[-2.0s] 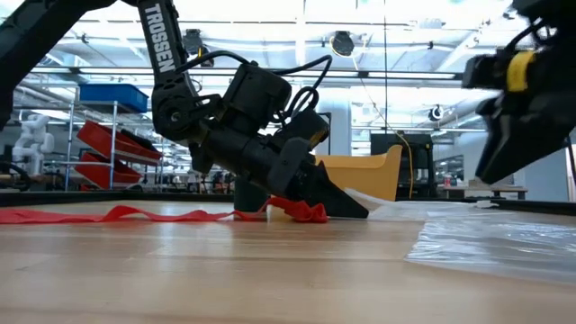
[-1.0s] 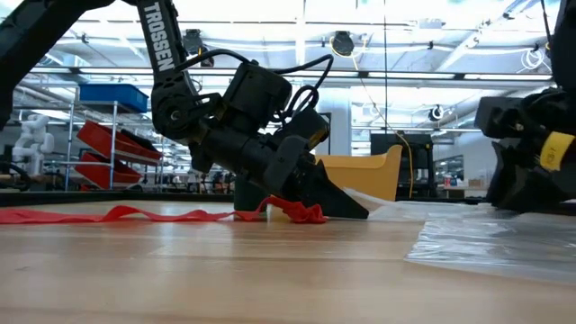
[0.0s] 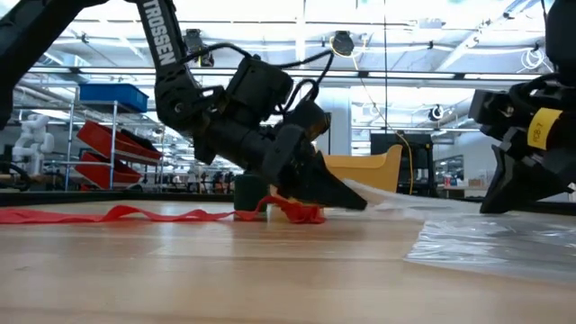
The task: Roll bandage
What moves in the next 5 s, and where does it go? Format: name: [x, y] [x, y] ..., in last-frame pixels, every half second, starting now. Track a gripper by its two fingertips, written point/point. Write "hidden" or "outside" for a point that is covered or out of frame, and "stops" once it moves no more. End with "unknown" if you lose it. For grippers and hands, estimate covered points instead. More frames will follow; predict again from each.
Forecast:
clear zip bag: [410, 205] [397, 193] [398, 207] [399, 211] [397, 211] [396, 211] [383, 198] [366, 182] [350, 165] [343, 158] [347, 158]
robot's left gripper: [364, 207]/[364, 207] [337, 192]/[335, 191] [345, 156]/[345, 155] [356, 155]/[358, 155] [356, 161]/[357, 162] [354, 163]/[356, 163] [354, 164]/[355, 164] [361, 130]/[362, 130] [357, 94]/[359, 90] stops
robot's right gripper: [484, 214]/[484, 214] [486, 178]/[486, 178] [494, 178]/[492, 177] [490, 218]/[494, 213] [467, 209]/[473, 208] [457, 218]/[462, 217] [457, 218]/[457, 218] [404, 125]/[404, 125] [398, 107]/[398, 107] [387, 86]/[387, 86] [386, 85]/[386, 85]

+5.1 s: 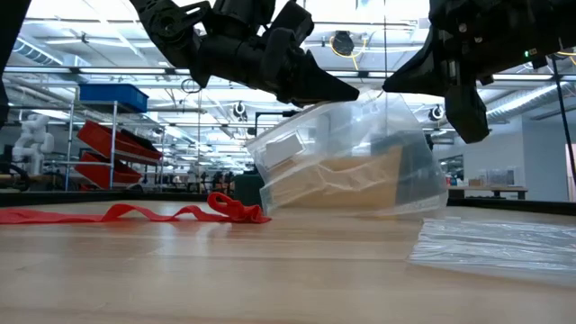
clear zip bag: [348, 158] [333, 164] [329, 165] [328, 166] [326, 165] [323, 164] [319, 161] [322, 160] [340, 161] [358, 163] [372, 165]
robot's left gripper: [356, 95]/[356, 95] [347, 117]/[347, 117] [348, 117]/[348, 117] [346, 122]/[346, 122] [346, 122]/[346, 122] [360, 95]/[357, 98] [367, 84]/[364, 87] [365, 91]/[364, 92] [360, 104]/[360, 104] [356, 113]/[356, 113] [356, 106]/[357, 111]
robot's right gripper: [386, 85]/[386, 85] [383, 79]/[383, 79] [391, 128]/[390, 126] [370, 115]/[370, 115] [372, 119]/[372, 119] [371, 118]/[371, 118] [365, 107]/[365, 107] [364, 105]/[364, 105] [364, 106]/[364, 106] [365, 99]/[365, 99] [367, 104]/[367, 104]

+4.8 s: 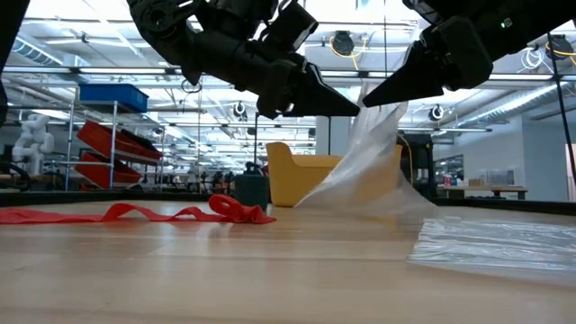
clear zip bag: [369, 164] [374, 165] [374, 162] [383, 159] [362, 161] [366, 163] [369, 163] [380, 159] [403, 153] [438, 144] [472, 135]
robot's left gripper: [357, 109]/[357, 111] [361, 99]/[359, 106] [365, 90]/[364, 93] [364, 91]/[364, 91] [359, 105]/[359, 106] [354, 96]/[355, 96] [358, 97]/[358, 97] [359, 97]/[359, 97] [352, 108]/[353, 108] [352, 112]/[352, 112] [351, 114]/[352, 114]
robot's right gripper: [366, 101]/[366, 101] [368, 104]/[368, 104] [364, 98]/[364, 98] [365, 83]/[365, 83] [370, 51]/[370, 51] [394, 102]/[396, 104] [376, 83]/[379, 86] [367, 116]/[368, 116] [372, 82]/[372, 82] [384, 43]/[384, 43] [438, 60]/[437, 60]

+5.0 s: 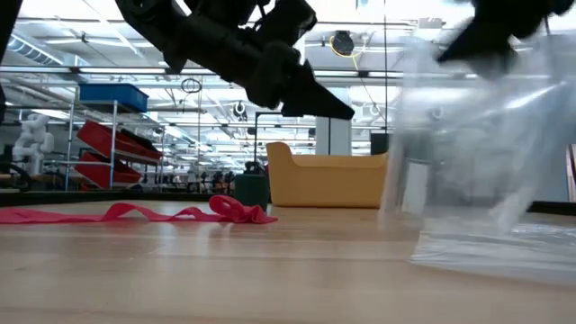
clear zip bag: [472, 135] [485, 197] [491, 220] [491, 219] [489, 217] [486, 216] [486, 216] [481, 213] [481, 198] [459, 150] [441, 210]
robot's left gripper: [351, 114]/[352, 114] [351, 85]/[351, 85] [332, 114]/[332, 115] [334, 111]/[334, 112] [333, 112]/[333, 113] [330, 114]/[331, 115] [330, 115]/[330, 116] [325, 124]/[325, 125] [319, 132]/[318, 133] [317, 123]/[317, 124] [294, 42]/[293, 44]
robot's right gripper: [438, 60]/[437, 60] [412, 78]/[415, 85] [409, 185]/[420, 195] [420, 243]/[429, 245] [420, 228]/[420, 228] [450, 162]/[450, 161] [449, 197]/[461, 191] [443, 238]/[449, 228] [439, 210]/[439, 210] [420, 100]/[420, 100] [380, 39]/[380, 39]

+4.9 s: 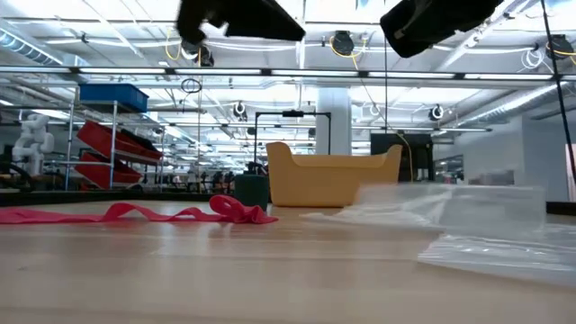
clear zip bag: [441, 209] [441, 215] [437, 215] [424, 192] [400, 146] [377, 127] [368, 122] [376, 123] [378, 138] [365, 148] [360, 151]
robot's left gripper: [305, 37]/[305, 38] [268, 101]/[262, 110] [268, 111]/[260, 119] [269, 110]/[260, 118] [273, 106]/[263, 113] [307, 47]/[302, 44] [310, 34]/[306, 33] [303, 37]/[303, 37] [303, 75]/[303, 75] [305, 86]/[305, 86] [306, 87]/[306, 87]
robot's right gripper: [407, 34]/[407, 34] [366, 144]/[365, 147] [392, 234]/[389, 231] [393, 242]/[393, 242] [402, 76]/[402, 76] [385, 49]/[385, 49] [378, 41]/[378, 41] [364, 41]/[361, 48] outside/[326, 16] [307, 66]/[309, 74] [306, 74]/[307, 78]

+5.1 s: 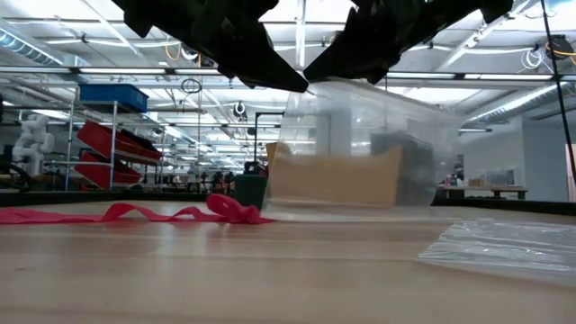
clear zip bag: [360, 151] [353, 160] [335, 162] [337, 157] [349, 169] [358, 180] stops
robot's left gripper: [306, 87]/[306, 87] [306, 89]/[306, 89] [306, 90]/[306, 90] [309, 79]/[309, 79] [310, 80]/[310, 80] [317, 130]/[317, 130] stops
robot's right gripper: [306, 75]/[307, 77] [315, 91]/[315, 91] [343, 116]/[343, 116] [399, 154]/[399, 154] [438, 166]/[438, 166] [406, 133]/[405, 137] [358, 131]/[370, 137] [351, 142]/[362, 145] [361, 147]/[368, 149] [374, 144]/[380, 145] [368, 160]/[375, 159]

